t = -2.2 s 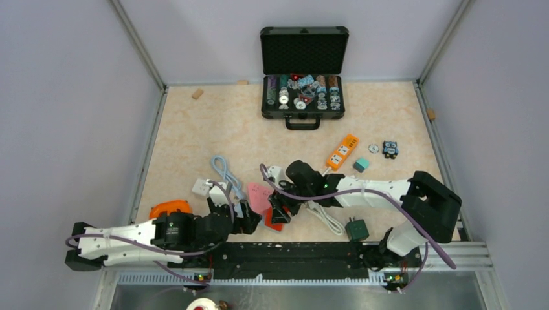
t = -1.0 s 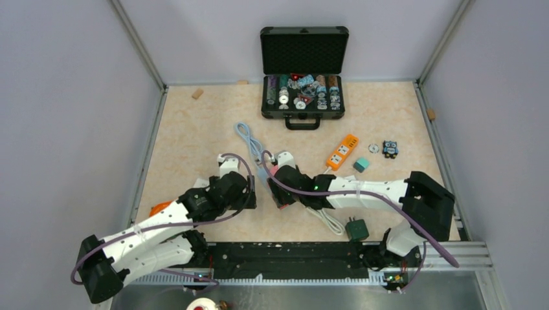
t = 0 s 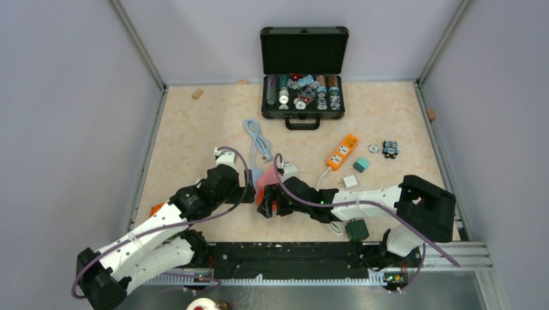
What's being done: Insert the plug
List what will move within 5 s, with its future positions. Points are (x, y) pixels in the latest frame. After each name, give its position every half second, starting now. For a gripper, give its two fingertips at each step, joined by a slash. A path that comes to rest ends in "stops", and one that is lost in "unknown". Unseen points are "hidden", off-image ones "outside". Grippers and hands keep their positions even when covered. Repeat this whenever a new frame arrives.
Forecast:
pink triangular socket: (269, 180) (276, 181) (283, 182) (285, 177) (287, 173) hidden (275, 186) stops
dark green cube plug adapter: (357, 229) (357, 229) (357, 229) (357, 229) (357, 229) (357, 229) (357, 229) (357, 229) (357, 229) (355, 228) (346, 219)
robot's left gripper: (229, 190)/(254, 191) (233, 188)/(257, 190) (259, 189)/(280, 195) (309, 202)/(328, 220) (300, 189)/(320, 208) (292, 192)/(310, 211) (289, 196)/(307, 215) (317, 211)/(332, 230) (346, 219)/(357, 242) (354, 220)/(361, 236) (344, 208)/(353, 222)
robot's right gripper: (258, 209)/(274, 205) (253, 211)/(269, 203) (309, 181)/(326, 180) (320, 188)/(335, 193) (298, 196)/(311, 197) (264, 209)/(274, 205) (293, 178)/(304, 177) (331, 171)/(345, 177) (338, 175)/(353, 184) (342, 174)/(359, 183) (342, 175)/(360, 182)

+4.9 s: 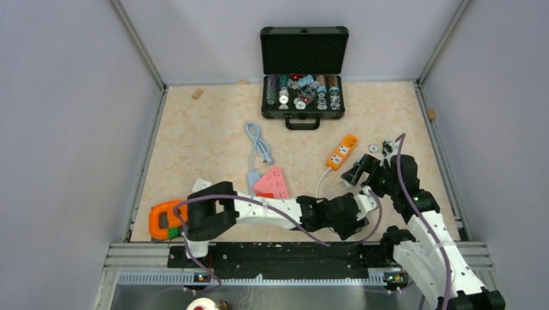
dark green cube plug adapter: (353, 226) (326, 200) (295, 179) (291, 179) (292, 181) (291, 184) (283, 193) (274, 203) (271, 210) stops
robot's left gripper: (347, 215)/(356, 229) (320, 191)/(330, 202) (286, 175)/(297, 180) (277, 179)/(285, 180) (284, 186)/(290, 182) (291, 183)/(291, 174) (284, 185)/(290, 181) (264, 197)/(274, 199) (267, 205)/(274, 208) stops
robot's right gripper: (343, 175)/(361, 183) (338, 174)/(354, 180) (315, 185)/(332, 186) (311, 184)/(326, 181) (312, 187)/(325, 181) (313, 188)/(326, 182) (309, 194)/(319, 181) (298, 198)/(303, 176) (289, 214)/(285, 183) (277, 222)/(271, 197) (271, 218)/(267, 203)

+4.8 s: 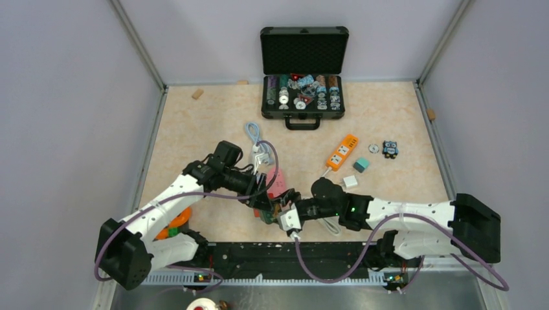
red cube plug adapter: (264, 205) (264, 205) (264, 205) (264, 205) (263, 206) (259, 218) (264, 227) stops
pink triangular socket: (273, 186) (273, 186) (273, 186) (274, 187) (274, 187) (275, 198) (279, 209) stops
light blue power strip with cord: (257, 163) (257, 163) (257, 163) (257, 163) (257, 163) (260, 173) (267, 180) stops
dark green cube plug adapter: (271, 212) (272, 207) (287, 181) (308, 175) (311, 183) (308, 181) (306, 181) (303, 187) (300, 190) (295, 194) (296, 194)
robot's left gripper: (267, 206)/(274, 210) (260, 198)/(273, 207) (240, 183)/(261, 186) (250, 197)/(275, 198) (252, 199)/(273, 202) (251, 210)/(269, 214) (251, 216)/(275, 224) (264, 200)/(289, 208) (258, 196)/(278, 198) (257, 197)/(274, 199) (254, 197)/(269, 198)
robot's right gripper: (272, 219)/(268, 203) (271, 213)/(269, 197) (283, 186)/(289, 172) (308, 176)/(319, 170) (309, 185)/(320, 179) (306, 184)/(317, 177) (303, 184)/(312, 174) (301, 192)/(308, 180) (298, 196)/(303, 182) (296, 201)/(296, 186) (296, 200)/(297, 186)

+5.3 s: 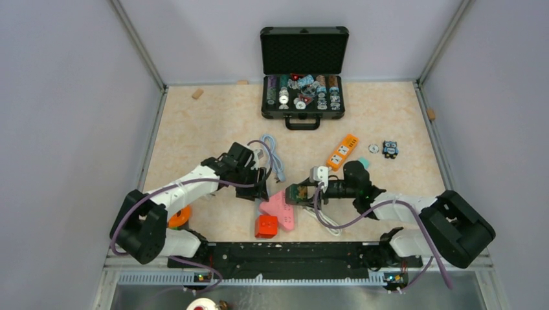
red cube plug adapter: (267, 226) (267, 226) (267, 226) (267, 226) (266, 226) (264, 224) (260, 223) (257, 222) (251, 219) (245, 215) (246, 216)
pink triangular socket: (280, 210) (280, 210) (280, 210) (280, 210) (279, 209) (276, 208) (272, 207) (270, 207) (266, 205) stops
dark green cube plug adapter: (296, 194) (292, 192) (293, 188) (293, 189) (291, 190) (288, 190) (286, 190) (284, 190) (279, 189) stops
robot's left gripper: (255, 199)/(268, 199) (257, 199)/(268, 199) (257, 199)/(268, 199) (258, 199)/(267, 199) (258, 198)/(267, 199) (253, 196)/(267, 197) (260, 179)/(278, 179) (272, 186)/(285, 187) (273, 187)/(281, 187) (267, 184)/(275, 184) (257, 183)/(279, 184)
robot's right gripper: (296, 200)/(297, 186) (293, 198)/(293, 184) (294, 194)/(295, 180) (294, 195)/(294, 182) (294, 197)/(295, 183) (289, 196)/(289, 183) (287, 197)/(287, 183) (284, 196)/(285, 183) (280, 196)/(282, 183) (274, 194)/(277, 181) (277, 199)/(283, 180)

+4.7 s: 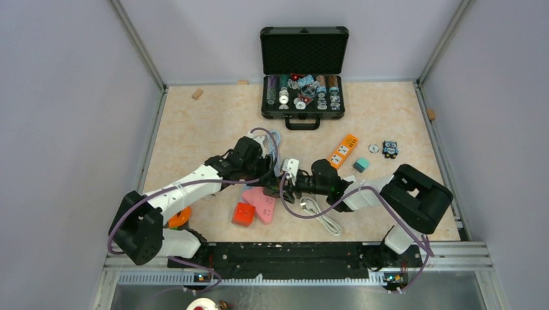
white cube plug adapter: (202, 187) (202, 187) hidden (202, 187) (202, 187) (202, 187) (202, 187) (203, 187) (205, 188) (210, 186) (233, 178)
robot's left gripper: (266, 184)/(277, 184) (254, 175)/(277, 176) (245, 195)/(267, 193) (246, 197)/(266, 194) (246, 189)/(268, 186) (241, 188)/(264, 185) (229, 179)/(254, 174) (199, 181)/(219, 165) (198, 196)/(213, 178) (208, 195)/(219, 183) (222, 182)/(234, 173)
robot's right gripper: (273, 193)/(277, 180) (277, 193)/(287, 171) (296, 188)/(315, 180) (313, 192)/(336, 191) (316, 197)/(340, 196) (313, 199)/(336, 198) (310, 199)/(332, 198) (303, 200)/(325, 199) (302, 202)/(324, 201) (302, 201)/(323, 199) (299, 204)/(320, 202)

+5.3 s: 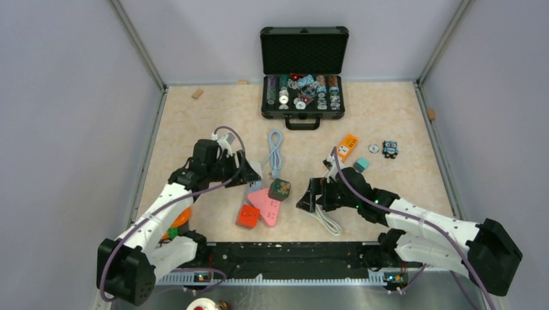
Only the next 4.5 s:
white cube plug adapter: (253, 171) (265, 179) (276, 187) (292, 199) (301, 199) (305, 197) (306, 196) (306, 194) (305, 190) (296, 190)
robot's left gripper: (248, 180)/(259, 177) (259, 180)/(270, 181) (263, 190)/(276, 196) (278, 199)/(290, 211) (283, 203)/(294, 218) (283, 203)/(294, 218) (285, 193)/(305, 213) (272, 181)/(288, 185) (227, 168)/(242, 158) (208, 163)/(226, 154)
robot's right gripper: (297, 204)/(315, 201) (296, 203)/(311, 199) (297, 200)/(312, 200) (296, 194)/(310, 193) (292, 204)/(301, 202) (290, 205)/(294, 205) (296, 204)/(303, 203) (306, 197)/(315, 194) (305, 193)/(315, 188) (297, 192)/(304, 184)

